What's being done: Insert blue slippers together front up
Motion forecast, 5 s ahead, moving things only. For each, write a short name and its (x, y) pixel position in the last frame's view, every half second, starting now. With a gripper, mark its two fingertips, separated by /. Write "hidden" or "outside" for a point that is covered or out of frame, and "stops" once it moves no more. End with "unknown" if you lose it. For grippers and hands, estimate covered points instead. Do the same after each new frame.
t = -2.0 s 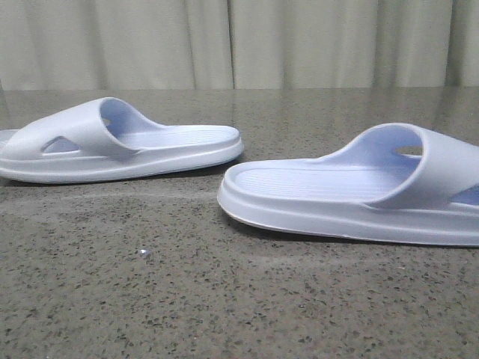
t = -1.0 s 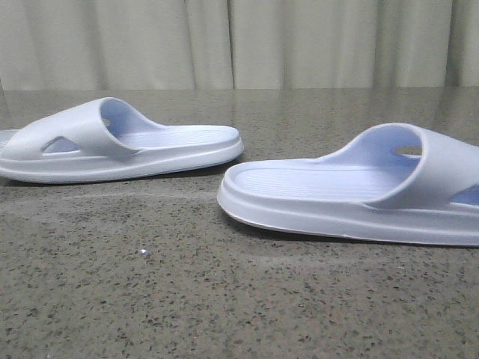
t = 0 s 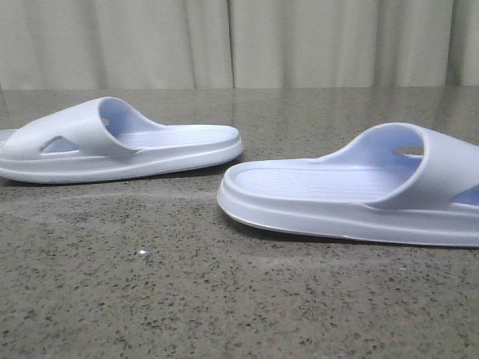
light blue slipper: (116, 146) (116, 146) (116, 146) (116, 146) (116, 146) (116, 146) (116, 146) (116, 146) (116, 146) (107, 126) (99, 105)
light blue slipper: (364, 192) (364, 192) (364, 192) (364, 192) (364, 192) (362, 193) (354, 194) (352, 194) (352, 194) (357, 156) (362, 117)

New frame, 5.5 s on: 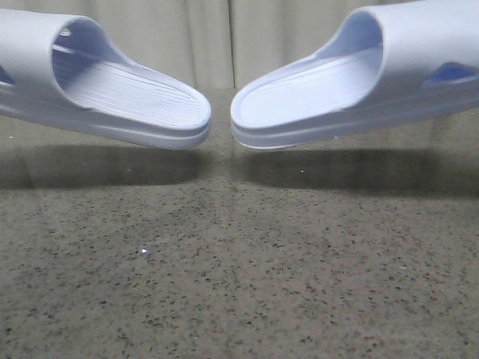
light blue slipper: (90, 85) (102, 63) (120, 60) (124, 72) (116, 87) (115, 88) (121, 76) (123, 77) (120, 111) (116, 145) (115, 152)
light blue slipper: (367, 79) (332, 45) (292, 37) (263, 52) (241, 71) (235, 81) (243, 68) (239, 58) (220, 80) (201, 103) (198, 108)
left gripper: outside outside outside outside (12, 15)/(0, 42) (16, 6)/(0, 31) (15, 2)/(0, 27) outside outside (1, 50)/(0, 66) outside
right gripper: outside outside (409, 23)/(439, 40) (387, 36)/(415, 52) (351, 57)/(376, 71) (333, 67)/(358, 82) (340, 62)/(365, 78) (363, 33)/(382, 61) (389, 26)/(404, 55) (415, 19)/(425, 49) (428, 12)/(434, 37)

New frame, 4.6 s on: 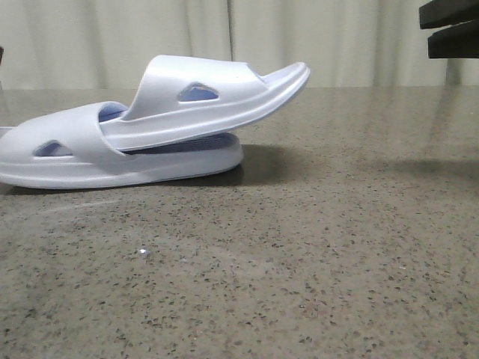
right gripper: (420, 18)/(429, 48) (430, 10)/(436, 34) (440, 3)/(443, 20) outside outside outside outside outside outside outside outside

